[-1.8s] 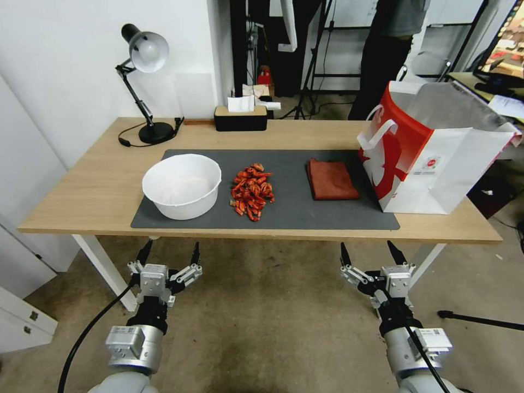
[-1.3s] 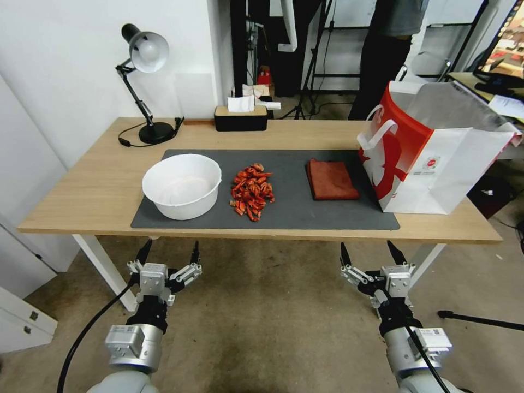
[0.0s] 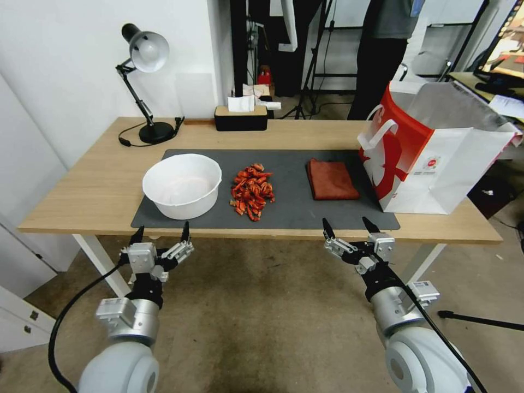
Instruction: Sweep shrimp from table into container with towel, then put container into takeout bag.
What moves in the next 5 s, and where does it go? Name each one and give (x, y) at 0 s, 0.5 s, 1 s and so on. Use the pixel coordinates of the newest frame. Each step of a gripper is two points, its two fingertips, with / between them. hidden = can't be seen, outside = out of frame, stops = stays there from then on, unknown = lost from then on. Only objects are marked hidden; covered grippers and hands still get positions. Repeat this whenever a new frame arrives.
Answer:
white plastic bowl: (182, 186) (182, 186) (182, 186) (182, 186) (182, 186) (182, 186) (182, 185) (183, 182) (178, 187) (169, 200) (206, 276)
robot's left gripper: (144, 225)/(187, 221) (136, 215)/(179, 213) (136, 149)/(173, 164) (168, 171)/(173, 208) (157, 183)/(156, 220) (173, 180)/(170, 216) (186, 192)/(181, 215) (180, 203)/(179, 207) (180, 211)/(180, 211) (179, 213)/(179, 213) (156, 227)/(156, 227)

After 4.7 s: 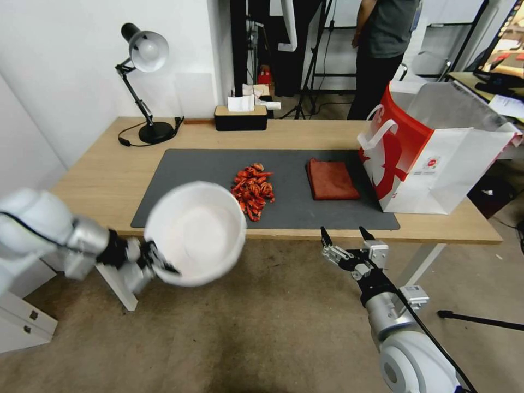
white plastic bowl: (195, 233) (214, 304) (220, 305) (232, 281) (237, 271) (238, 271) (239, 271) (238, 271) (238, 270) (239, 266) (242, 266)
rust-red towel: (332, 179) (332, 179) (332, 179) (332, 179) (332, 179) (332, 179) (331, 179) (328, 176) (325, 173) (309, 151) (285, 149)
robot's left gripper: (172, 212)/(172, 212) (169, 251)/(169, 251) (188, 304)/(187, 304) (186, 331)/(186, 331) (196, 331)/(196, 331) (213, 300)/(213, 300) stops
robot's right gripper: (360, 226)/(323, 225) (360, 227)/(323, 227) (364, 228)/(326, 227) (367, 226)/(329, 225) (362, 205)/(326, 204) (349, 167)/(316, 165) (346, 164)/(313, 165) (343, 170)/(326, 170) (332, 175)/(331, 175) (331, 180)/(329, 180) (327, 173)/(326, 173)

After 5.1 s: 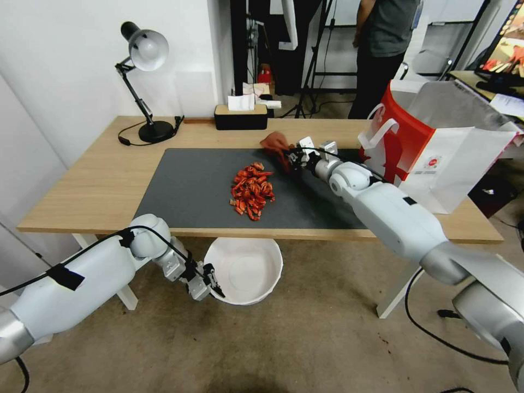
white plastic bowl: (243, 266) (245, 266) (246, 259) (246, 256) (245, 255) (244, 253) (241, 252) stops
pile of red shrimp: (252, 192) (252, 192) (251, 193) (249, 197) (246, 201) (245, 206) (243, 212) (239, 217) (236, 221) (233, 226) (231, 231)
rust-red towel: (280, 150) (269, 158) (268, 171) (268, 179) (268, 189) (267, 198) (264, 203) (258, 206) (256, 208) (257, 212) (258, 215)
robot's left gripper: (217, 300)/(217, 300) (220, 295)/(220, 295) (222, 296)/(222, 296) (224, 294)/(224, 294) (226, 284)/(226, 284) (225, 283)/(225, 283) (223, 282)/(223, 282) (219, 280)/(219, 280) stops
robot's right gripper: (326, 170)/(325, 170) (307, 144)/(306, 144) (286, 150)/(285, 151) (277, 159)/(275, 160) (275, 178)/(274, 179) (272, 194)/(271, 195) (271, 207)/(270, 209) (263, 213)/(263, 214) (259, 214)/(258, 215) (258, 219)/(257, 220) (264, 216)/(263, 217)

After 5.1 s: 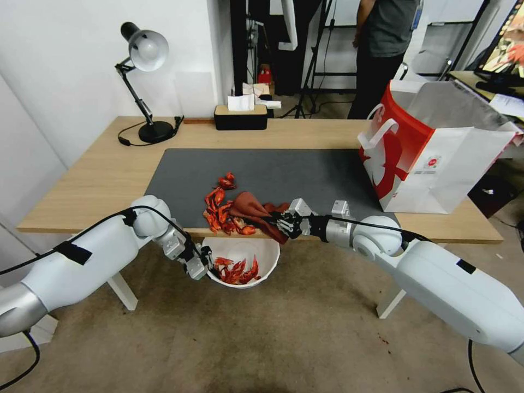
white plastic bowl: (240, 251) (236, 251) (232, 251) (228, 251) (225, 251) stops
pile of red shrimp: (230, 232) (229, 232) (228, 232) (227, 233) (225, 234) (224, 236) (222, 238) (222, 241) (220, 244) (218, 248) (217, 251)
rust-red towel: (259, 215) (258, 190) (256, 156) (246, 165) (235, 175) (234, 185) (236, 194) (241, 200) (241, 207) (239, 214) (242, 220)
robot's left gripper: (218, 277)/(218, 277) (213, 277)/(213, 277) (210, 278)/(210, 278) (208, 280)/(208, 281) (205, 280)/(205, 280) (203, 280)/(203, 280) (203, 279)/(203, 279) stops
robot's right gripper: (265, 215)/(265, 217) (271, 187)/(270, 189) (263, 157)/(262, 158) (253, 163)/(252, 164) (242, 178)/(241, 179) (242, 188)/(241, 190) (242, 200)/(241, 201) (246, 208)/(245, 209) (247, 214)/(245, 215) (241, 219)/(240, 220) (246, 221)/(245, 222)

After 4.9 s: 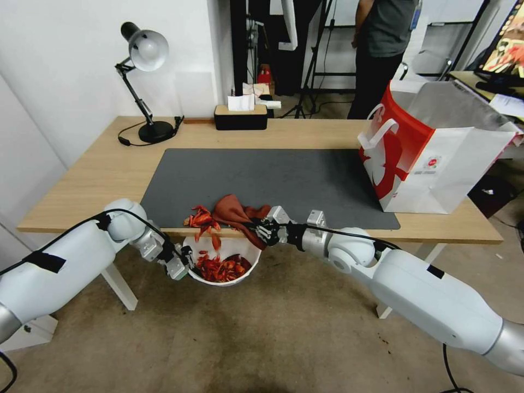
white plastic bowl: (222, 250) (222, 249) (222, 248) (222, 248) (218, 249) (208, 250) (202, 250) (198, 252) (189, 256) (187, 258) (188, 262)
pile of red shrimp: (217, 251) (217, 252) (218, 254) (218, 255) (215, 255) (208, 256) (204, 256) (200, 260) (192, 270) (190, 272) (192, 276)
rust-red towel: (242, 218) (245, 226) (248, 235) (249, 240) (250, 199) (225, 187) (212, 192) (203, 208) (194, 227) (197, 223) (234, 156)
robot's left gripper: (201, 276)/(201, 277) (201, 276)/(201, 276) (201, 274)/(201, 274) (202, 274)/(202, 274) (199, 276)/(198, 276) (188, 279)/(188, 279) (185, 279)/(184, 279) (181, 281)/(181, 282) (172, 287)/(172, 287) (173, 290)/(172, 290) (171, 295)/(171, 295)
robot's right gripper: (246, 221)/(245, 222) (248, 224)/(247, 226) (254, 233)/(253, 235) (256, 245)/(255, 247) (260, 200)/(259, 201) (231, 183)/(230, 184) (219, 193)/(218, 194) (212, 213)/(211, 215) (200, 238)/(199, 240) (197, 228)/(196, 230) (245, 148)/(244, 148)

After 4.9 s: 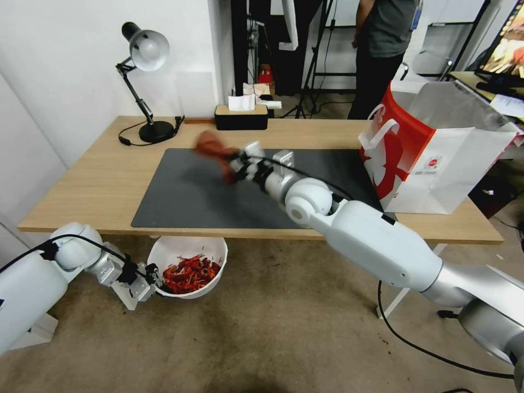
white plastic bowl: (187, 261) (190, 267) (191, 271) (193, 271) (194, 269) (193, 271) (192, 276) (201, 284) (208, 264) (219, 200) (240, 146)
pile of red shrimp: (192, 274) (193, 281) (194, 284) (195, 284) (197, 282) (197, 285) (196, 291) (204, 302) (214, 284) (226, 219) (245, 164)
rust-red towel: (217, 153) (303, 167) (314, 185) stops
robot's left gripper: (172, 293)/(172, 293) (172, 300)/(172, 300) (174, 304)/(174, 304) (175, 303)/(175, 303) (178, 299)/(178, 299) (178, 300)/(178, 301) (177, 306)/(177, 307) (167, 341)/(167, 341) (184, 323)/(184, 323) (196, 247)/(196, 247) (230, 185)/(230, 185)
robot's right gripper: (215, 161)/(213, 162) (318, 164)/(317, 164) (333, 171)/(316, 173) (327, 161)/(295, 166) (372, 212)/(334, 217) (377, 249)/(341, 251) (376, 253)/(341, 254) (371, 251)/(337, 253) (371, 261)/(337, 262) (368, 265)/(333, 266) (369, 269)/(333, 271)

